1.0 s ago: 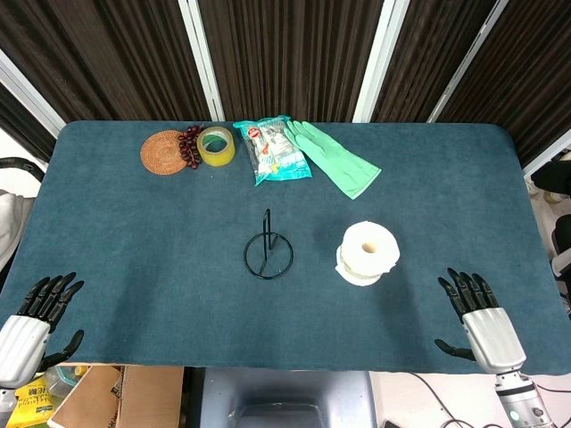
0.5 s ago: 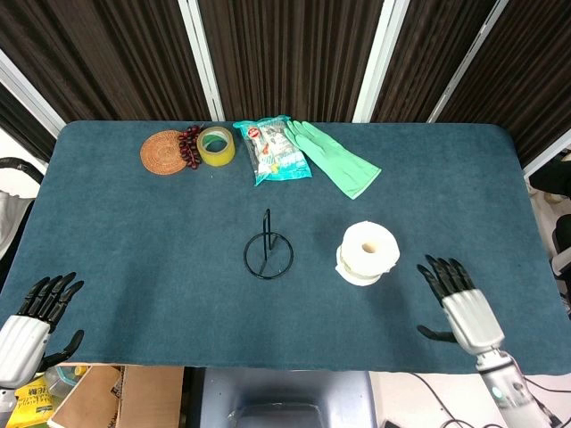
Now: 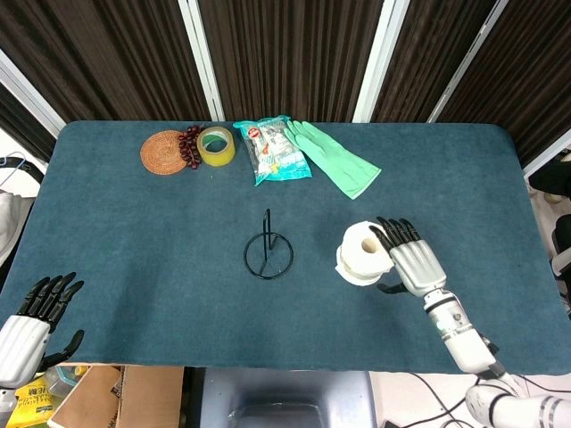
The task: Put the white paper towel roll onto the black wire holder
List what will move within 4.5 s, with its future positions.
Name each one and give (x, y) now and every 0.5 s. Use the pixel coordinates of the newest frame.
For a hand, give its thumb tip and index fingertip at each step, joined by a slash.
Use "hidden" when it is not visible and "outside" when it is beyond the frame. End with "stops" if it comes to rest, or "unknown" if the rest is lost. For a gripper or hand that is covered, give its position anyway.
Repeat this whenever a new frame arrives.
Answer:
white paper towel roll: (367, 253) (364, 253) (361, 253) (360, 228) (332, 202) (291, 208) (277, 208) (274, 221) (271, 240) (270, 247)
right robot hand: (378, 286)/(370, 227) (374, 280)/(363, 222) (370, 276)/(363, 224) (375, 260)/(372, 196) (352, 241)/(349, 162) (310, 245)/(301, 167) (293, 243)/(285, 169) (287, 254)/(280, 184) (299, 254)/(293, 180) (366, 291)/(365, 221)

